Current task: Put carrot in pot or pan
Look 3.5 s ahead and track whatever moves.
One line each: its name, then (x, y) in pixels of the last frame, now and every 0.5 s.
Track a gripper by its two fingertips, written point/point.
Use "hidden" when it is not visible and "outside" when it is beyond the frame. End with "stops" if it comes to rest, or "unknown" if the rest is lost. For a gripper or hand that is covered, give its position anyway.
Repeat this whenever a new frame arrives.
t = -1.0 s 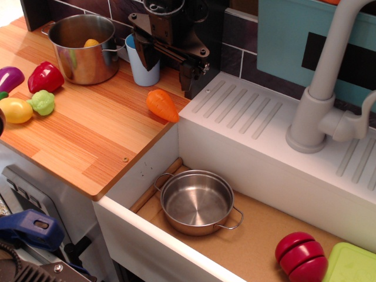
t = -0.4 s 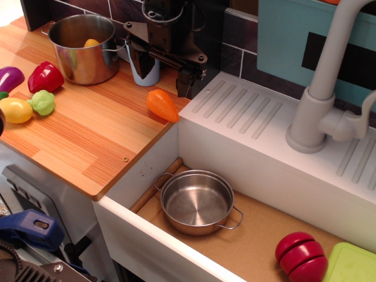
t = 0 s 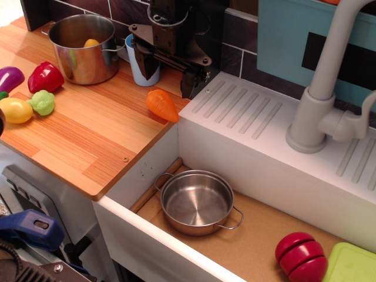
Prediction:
orange toy carrot: (162, 105) (162, 105) (162, 105) (162, 105) (158, 107) (156, 111) (154, 114) (173, 141)
black robot gripper: (147, 80)/(185, 99) (147, 86)/(184, 103) (146, 86)/(184, 102) (139, 87)/(177, 101) (139, 101)/(177, 114) (137, 118)/(171, 127) (139, 127)/(165, 133) (155, 156)/(184, 161)

